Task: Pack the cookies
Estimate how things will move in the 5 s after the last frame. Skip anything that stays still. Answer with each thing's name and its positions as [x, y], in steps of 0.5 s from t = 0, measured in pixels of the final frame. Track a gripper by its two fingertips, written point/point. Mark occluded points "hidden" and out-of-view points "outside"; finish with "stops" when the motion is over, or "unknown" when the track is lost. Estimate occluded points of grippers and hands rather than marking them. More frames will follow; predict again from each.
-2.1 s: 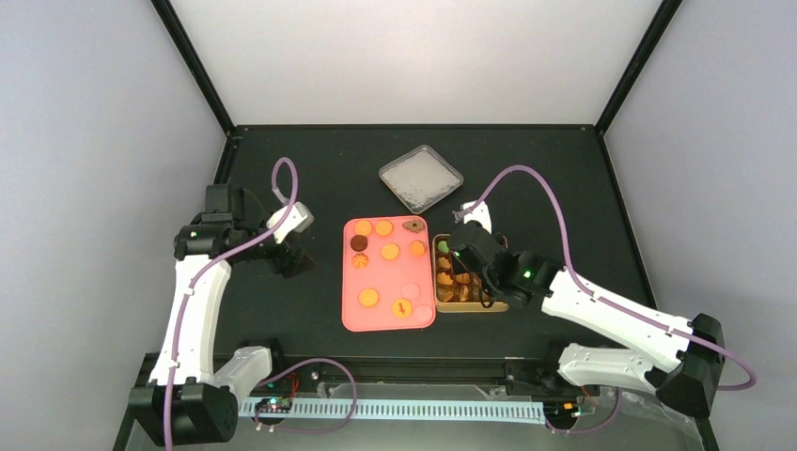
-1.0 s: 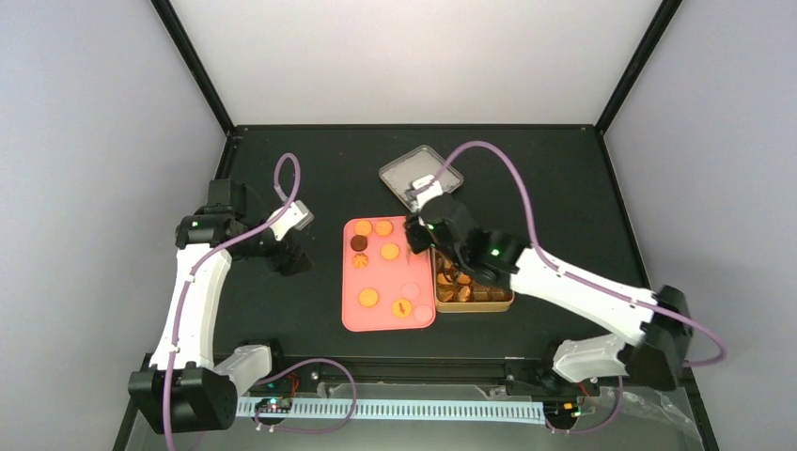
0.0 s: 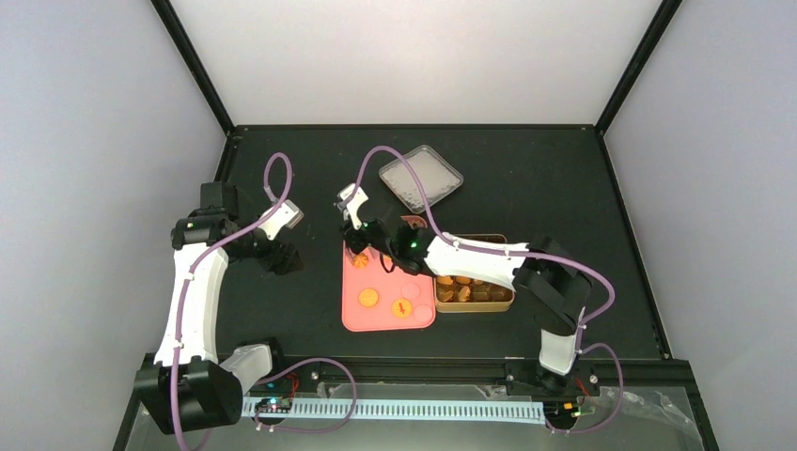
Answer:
metal tongs with white handle: [355, 245] [359, 245] [378, 237] [462, 257] [485, 268] [486, 271] [485, 265] [475, 260] [462, 295] [470, 370] [471, 374]
orange flower-shaped cookie: [360, 262] [363, 259] [379, 248] [452, 276] [478, 290] [480, 293] [482, 295] [483, 295] [483, 295] [483, 295] hidden
left gripper: [303, 265]/[279, 274] [303, 265]/[279, 274] [303, 264]/[280, 273] [306, 262]/[282, 269] [306, 261]/[283, 268] [308, 260]/[284, 268] [309, 259]/[285, 267] [308, 259]/[285, 267] [315, 264]/[291, 272] [335, 274]/[309, 278] [337, 271]/[314, 274]
right gripper: [349, 242]/[362, 240] [355, 242]/[366, 240] [379, 237]/[389, 234] [463, 256]/[471, 259] [485, 267]/[492, 271] [485, 268]/[495, 272] [484, 263]/[495, 267] [461, 250]/[474, 248] [438, 250]/[454, 246] [468, 267]/[489, 269] [457, 324]/[487, 324]

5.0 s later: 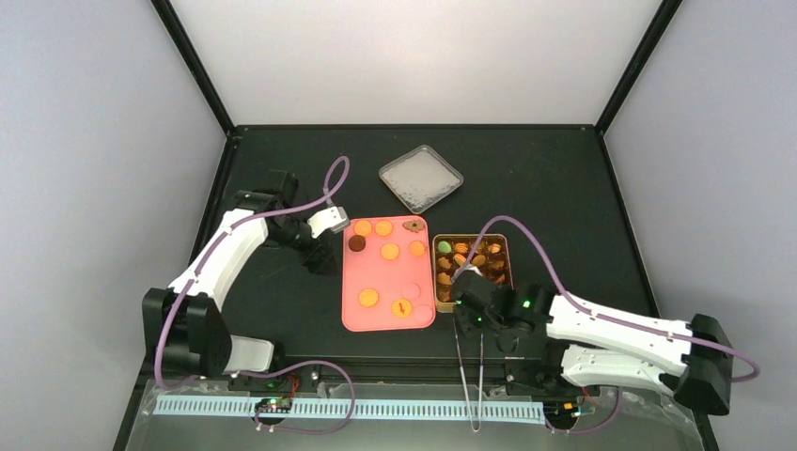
metal tongs with white handle: [471, 374] [471, 374] [471, 374] [474, 375] [461, 354] [415, 322] [390, 307] [376, 301] stops
left gripper: [337, 270]/[314, 274] [333, 270]/[308, 275] [331, 270]/[306, 275] [331, 274]/[306, 279] [331, 286]/[301, 291] [331, 295]/[297, 298] [332, 294]/[294, 297] [334, 293]/[290, 295] [338, 292]/[294, 296] [343, 291]/[299, 296] [345, 288]/[316, 302]
right gripper: [456, 328]/[487, 328] [448, 351]/[484, 350] [453, 361]/[483, 357] [462, 364]/[481, 361] [451, 353]/[466, 348] [407, 330]/[417, 319] [388, 317]/[397, 305] [379, 311]/[386, 299] [379, 311]/[386, 298] [379, 311]/[386, 296] [385, 295]/[403, 294]

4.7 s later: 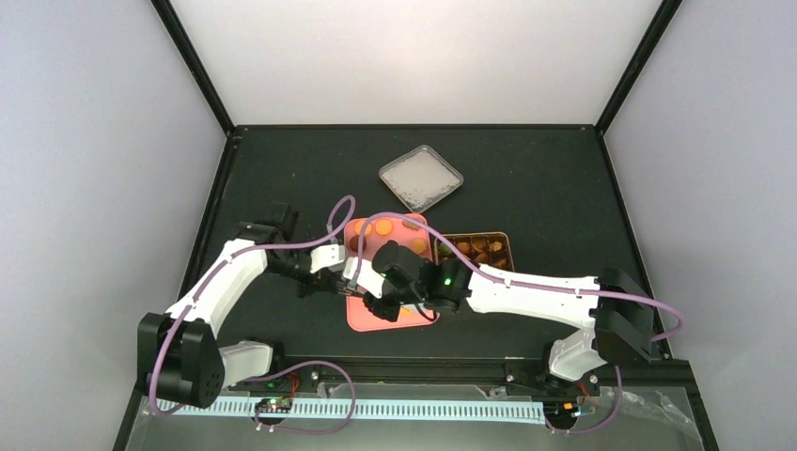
metal tongs with white handle: [372, 298] [374, 298] [375, 298] [375, 298] [375, 298] [380, 294] [391, 270] [397, 254] [401, 245] [402, 242] [404, 239]
left gripper: [345, 290]/[301, 297] [345, 286]/[323, 305] [350, 284]/[341, 309] [361, 284]/[354, 310] [360, 285]/[352, 310] [360, 285]/[354, 305] [372, 272]/[368, 286] [381, 262]/[377, 274] stops
right gripper: [379, 311]/[386, 295] [387, 287]/[411, 294] [400, 274]/[432, 295] [416, 275]/[448, 299] [420, 275]/[452, 299] [419, 274]/[452, 298] [423, 259]/[453, 284] [415, 250]/[445, 274] [403, 242]/[435, 260] [402, 238]/[435, 254] [401, 238]/[435, 252]

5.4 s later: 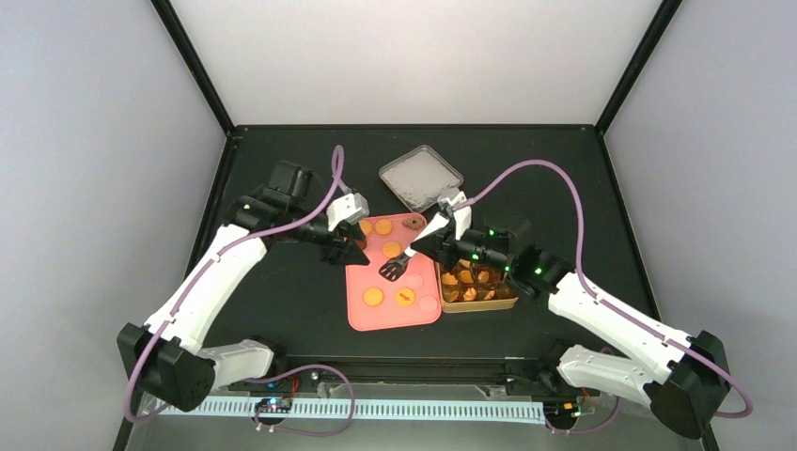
metal tongs with white handle: [416, 244] [419, 250] [414, 262] [412, 264] [409, 256] [411, 257] [414, 260] [417, 261] [420, 255] [423, 249] [471, 254]
round pink cookie: [413, 282] [413, 281] [412, 280] [410, 280] [410, 278] [409, 277] [409, 275] [409, 273] [410, 266] [412, 259] [461, 269]
left gripper: [370, 260]/[340, 265] [350, 256]/[322, 262] stops
right gripper: [412, 244]/[430, 247] [413, 250]/[427, 254] [408, 257]/[421, 263] [405, 258]/[420, 264] [402, 250]/[417, 256] [405, 252]/[419, 257] [409, 254]/[421, 260] [413, 256]/[424, 261] [416, 250]/[426, 255] [420, 245]/[429, 250] [470, 250]/[478, 256]

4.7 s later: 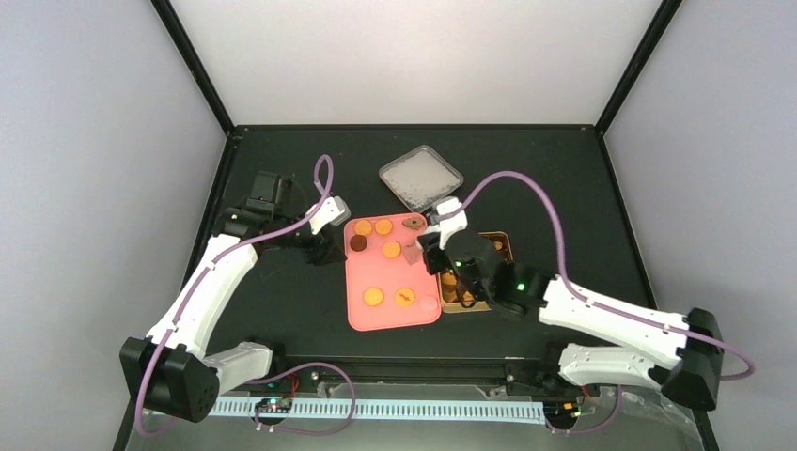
metal tongs with white handle: [423, 247] [494, 258] [508, 274] [509, 274] [512, 271] [515, 268] stops
round pink cookie: [412, 257] [484, 275] [503, 291] hidden [508, 290] stops
right gripper: [421, 243]/[430, 248] [494, 254]/[501, 260] [504, 268]/[513, 273] [503, 267]/[514, 272] [507, 261]/[519, 266] [510, 257]/[522, 260] [511, 253]/[523, 257] [506, 255]/[518, 259] [510, 253]/[523, 256] [512, 253]/[524, 256] [505, 255]/[518, 259]

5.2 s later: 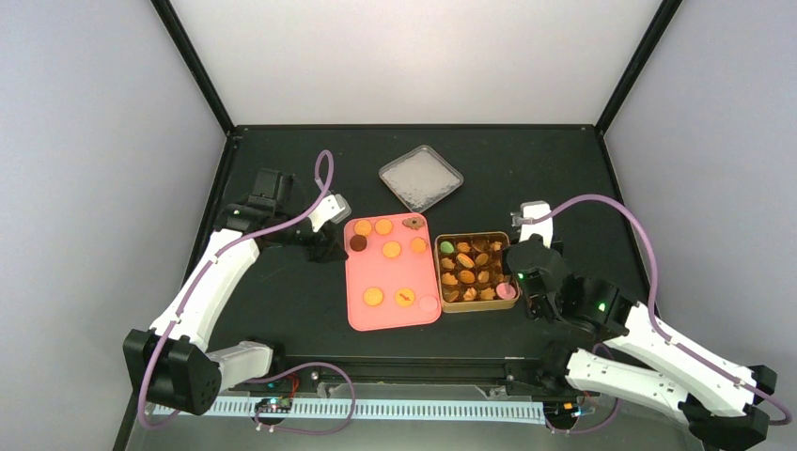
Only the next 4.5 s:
metal tongs with white handle: [509, 263] [499, 258] [494, 255] [469, 239] [468, 239] [468, 242] [432, 240] [393, 251] [378, 270] [372, 272]
left gripper: [349, 257]/[320, 263] [349, 257]/[320, 263] [347, 257]/[319, 263] [342, 258]/[315, 263] [340, 258]/[313, 263] [340, 258]/[313, 263] [334, 256]/[307, 262] [327, 254]/[300, 260] [326, 265]/[302, 270] [339, 262]/[324, 272]
right gripper: [504, 254]/[517, 258] [492, 250]/[504, 253] [486, 247]/[498, 247] [455, 228]/[468, 224] [454, 226]/[468, 222] [454, 229]/[467, 226] [425, 223]/[438, 223] [390, 223]/[403, 224] [373, 226]/[394, 227] [433, 206]/[457, 211]

